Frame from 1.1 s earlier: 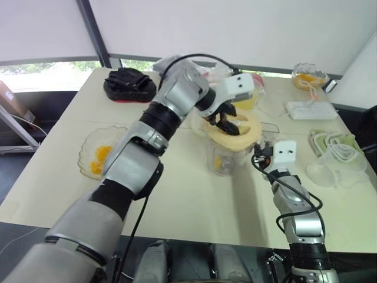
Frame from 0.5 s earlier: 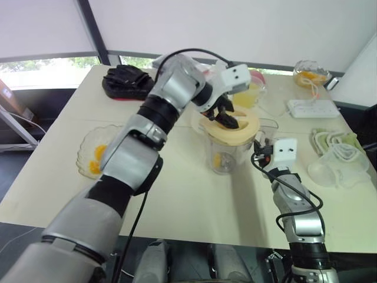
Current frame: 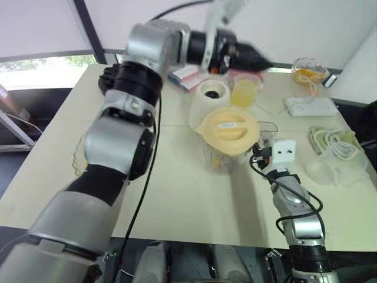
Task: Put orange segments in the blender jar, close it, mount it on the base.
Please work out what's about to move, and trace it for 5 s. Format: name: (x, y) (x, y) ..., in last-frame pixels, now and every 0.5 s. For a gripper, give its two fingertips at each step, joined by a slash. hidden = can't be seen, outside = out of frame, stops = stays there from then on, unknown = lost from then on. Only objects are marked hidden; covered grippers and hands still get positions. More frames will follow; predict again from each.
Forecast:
yellow blender lid: (229, 130) (229, 130) (226, 131) (245, 124) (297, 58) (271, 11) (237, 21) (234, 21) (221, 21) (216, 19) (214, 19)
clear blender jar: (229, 144) (229, 144) (226, 145) (243, 141) (280, 83) (251, 43) (227, 54) (224, 54) (216, 54) (212, 54) (211, 53)
orange segment: (216, 162) (216, 162) (215, 163) (230, 159) (252, 110) (225, 70) (206, 80) (204, 80) (200, 81) stops
left gripper: (273, 65)/(269, 63) outside (201, 99)/(189, 87) (180, 88)/(162, 82) (190, 102)/(174, 97) (177, 102)/(158, 101) (132, 100)/(110, 98) (168, 139)/(154, 128) (171, 144)/(156, 133) (174, 147)/(159, 136) (176, 149)/(160, 138)
right gripper: (255, 142)/(264, 140) (255, 142)/(264, 140) (253, 141)/(261, 138) (270, 138)/(279, 136) (308, 94)/(316, 90) (275, 46)/(282, 43) (249, 58)/(256, 55) (247, 58)/(254, 55) (240, 54)/(247, 51) (237, 52)/(244, 49) (236, 51)/(243, 48)

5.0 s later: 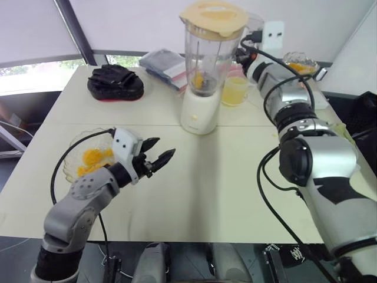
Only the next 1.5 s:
yellow blender lid: (214, 19) (211, 29) stops
clear blender jar: (211, 53) (208, 60) stops
right gripper: (236, 51)/(243, 48) (234, 57)/(241, 54) (233, 58)/(241, 55) (229, 60)/(245, 56)

